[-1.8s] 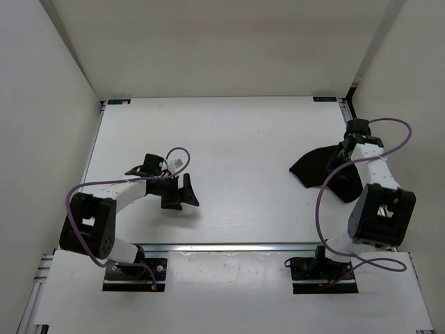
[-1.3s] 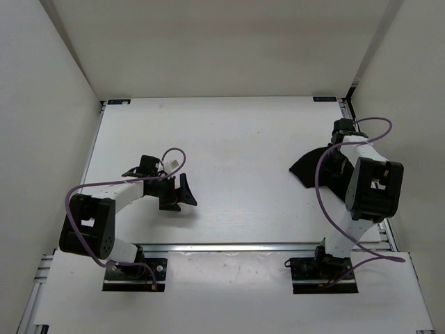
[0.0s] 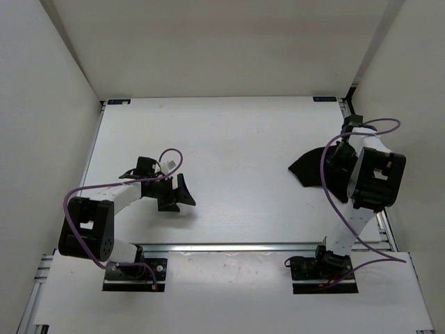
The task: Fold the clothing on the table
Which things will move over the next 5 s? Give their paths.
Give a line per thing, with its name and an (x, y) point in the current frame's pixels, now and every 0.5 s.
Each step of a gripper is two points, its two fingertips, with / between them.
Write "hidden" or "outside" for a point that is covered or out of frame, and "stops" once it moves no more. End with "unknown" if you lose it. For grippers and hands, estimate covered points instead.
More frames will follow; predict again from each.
black cloth garment: (328, 170) (327, 169) (326, 168) (316, 164) (280, 147) (263, 163) (263, 164) (255, 159) (234, 147) (212, 135) (227, 163)
robot's left gripper: (180, 209)/(194, 203) (178, 209)/(193, 203) (179, 209)/(193, 203) (178, 209)/(192, 203) (178, 209)/(192, 202) (179, 208)/(193, 201) (200, 177)/(208, 175) (213, 171)/(220, 170) (235, 183)/(235, 183) (192, 96)/(192, 96) (247, 167)/(247, 167)
robot's right gripper: (330, 174)/(330, 174) (305, 116)/(305, 116) (340, 167)/(354, 175) (332, 180)/(332, 181) (293, 127)/(293, 127) (294, 169)/(307, 177) (279, 159)/(292, 165) (288, 169)/(301, 176) (287, 174)/(300, 182) (277, 176)/(289, 183) (279, 181)/(290, 188)

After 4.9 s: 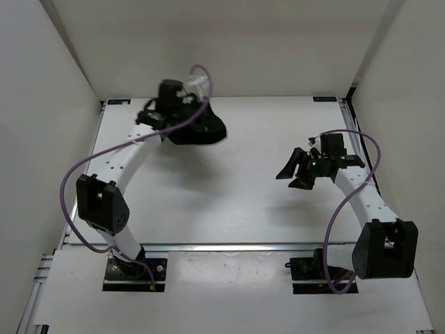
black cloth garment: (197, 127) (246, 179) (268, 193) (273, 196) (273, 196) (273, 196) (250, 192) (242, 193) (246, 194) (252, 195) (255, 198)
robot's left gripper: (224, 128)/(224, 128) (232, 192)/(240, 189) (220, 187)/(228, 185) (198, 190)/(206, 186) (196, 194)/(204, 191) (195, 196)/(203, 192) (195, 197)/(203, 192) (197, 197)/(204, 193) (198, 198)/(206, 194) (214, 201)/(214, 201) (214, 199)/(214, 199)
robot's right gripper: (277, 177)/(288, 184) (282, 183)/(293, 191) (258, 183)/(271, 184) (241, 166)/(253, 163) (241, 172)/(252, 169) (246, 179)/(246, 179) (225, 169)/(225, 169) (284, 171)/(284, 171) (273, 151)/(282, 151) (252, 201)/(252, 201) (304, 217)/(304, 217)

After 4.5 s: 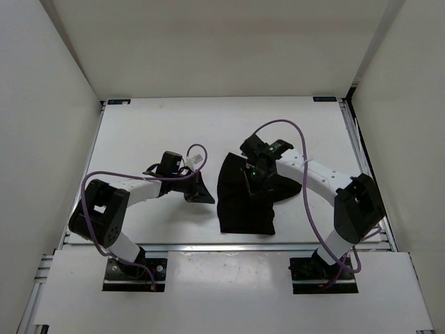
black cloth garment: (252, 196) (255, 198) (255, 198) (255, 198) (255, 198) (255, 198) (256, 198) (255, 197) (247, 185) (230, 164) (235, 163)
robot's left gripper: (214, 201)/(214, 201) (214, 199)/(214, 199) (207, 213)/(217, 210) (210, 213)/(219, 210) (209, 212)/(217, 209) (207, 213)/(216, 210) (207, 214)/(215, 210) (205, 213)/(213, 209) (203, 211)/(211, 207) (198, 211)/(206, 207) (199, 213)/(207, 209)
robot's right gripper: (252, 201)/(252, 201) (305, 217)/(305, 217) (290, 222)/(297, 223) (282, 208)/(289, 208) (274, 195)/(282, 195) (276, 204)/(284, 203) (283, 213)/(284, 213) (286, 194)/(286, 194) (276, 172)/(276, 172) (221, 135)/(221, 135) (287, 210)/(287, 210)

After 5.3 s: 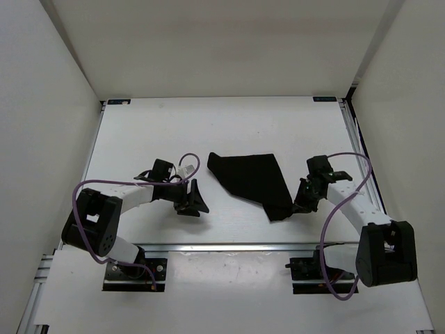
black cloth garment: (255, 182) (255, 182) (255, 182) (255, 182) (256, 183) (256, 183) (256, 183) (257, 183) (256, 166) (244, 155) (238, 177)
robot's left gripper: (200, 215)/(209, 211) (209, 196)/(217, 193) (202, 201)/(211, 196) (200, 202)/(208, 197) (195, 203)/(203, 198) (192, 176)/(201, 171) (201, 173)/(211, 169) (215, 171)/(215, 171) (214, 170)/(214, 170) (211, 119)/(211, 119) (205, 143)/(205, 143)
robot's right gripper: (292, 210)/(294, 211) (271, 178)/(279, 179) (232, 165)/(240, 163) (226, 173)/(226, 173) (220, 159)/(220, 159) (258, 159)/(265, 159) (280, 164)/(288, 165) (277, 168)/(284, 170) (270, 166)/(270, 166) (279, 114)/(279, 114) (283, 149)/(283, 149)

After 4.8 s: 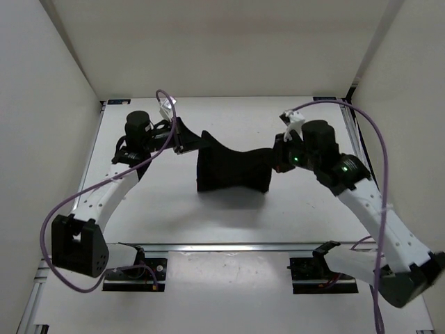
black cloth garment: (232, 166) (247, 192) (246, 197) (245, 198) (245, 198) (245, 198) (245, 199) (244, 199) (242, 198) (240, 186) (237, 173)
robot's left gripper: (209, 143)/(209, 143) (206, 157)/(208, 156) (203, 156)/(212, 150) (205, 215)/(215, 212) (209, 232)/(220, 229) (214, 238)/(217, 237) (214, 237)/(214, 237) (208, 240)/(208, 240) (206, 229)/(206, 229) (207, 200)/(207, 200) (213, 176)/(213, 176)
robot's right gripper: (265, 158)/(265, 158) (282, 154)/(282, 154) (275, 150)/(282, 151) (286, 206)/(293, 207) (287, 215)/(294, 217) (284, 218)/(290, 220) (284, 226)/(289, 228) (282, 236)/(282, 236) (282, 218)/(282, 218) (284, 192)/(284, 192) (284, 171)/(286, 173)

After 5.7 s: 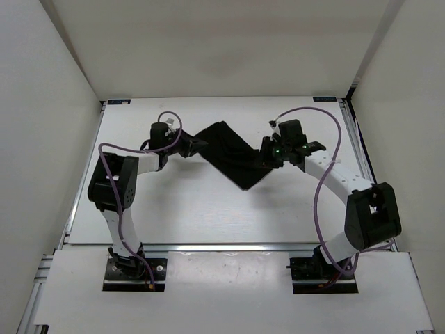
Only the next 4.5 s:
black cloth garment: (232, 155) (232, 155) (234, 159) (242, 181) (243, 183) (245, 185) (247, 186) (262, 193) (270, 196) (270, 196)
robot's left gripper: (206, 145)/(207, 144) (215, 150)/(216, 149) (200, 150)/(201, 149) (207, 146)/(208, 146) (211, 165)/(218, 161) (210, 167)/(216, 163) (207, 167)/(213, 163) (209, 167)/(215, 164) (215, 166)/(220, 164) (217, 172)/(222, 169)
robot's right gripper: (255, 164)/(257, 165) (252, 155)/(259, 157) (234, 173)/(234, 173) (255, 210)/(255, 210) (275, 173)/(283, 176) (274, 177)/(281, 178) (275, 181)/(275, 181) (293, 189)/(293, 189) (304, 181)/(309, 182) (273, 175)/(278, 175)

